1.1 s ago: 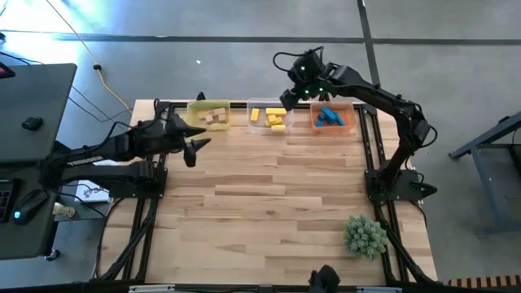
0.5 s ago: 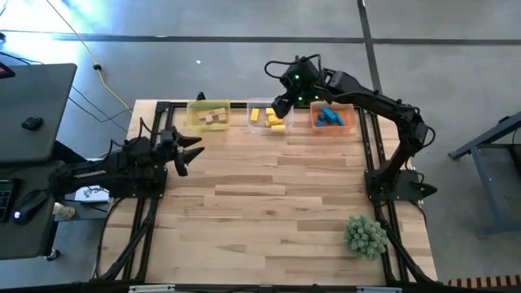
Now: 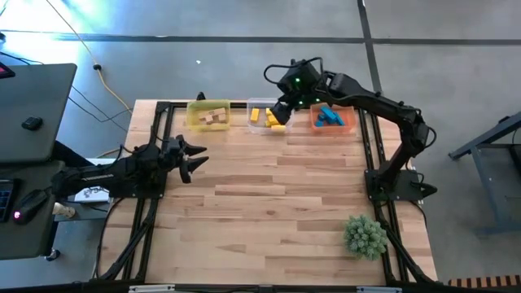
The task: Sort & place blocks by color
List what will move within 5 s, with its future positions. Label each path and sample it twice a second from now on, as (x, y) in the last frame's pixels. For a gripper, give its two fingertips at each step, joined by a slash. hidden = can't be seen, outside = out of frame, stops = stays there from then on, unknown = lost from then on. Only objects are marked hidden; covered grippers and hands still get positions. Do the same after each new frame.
robot's right gripper: (270, 109)/(278, 100) (297, 111)/(303, 98) (325, 135)/(329, 124) (327, 156)/(328, 147) (328, 164)/(328, 154) (328, 170)/(327, 159) stops

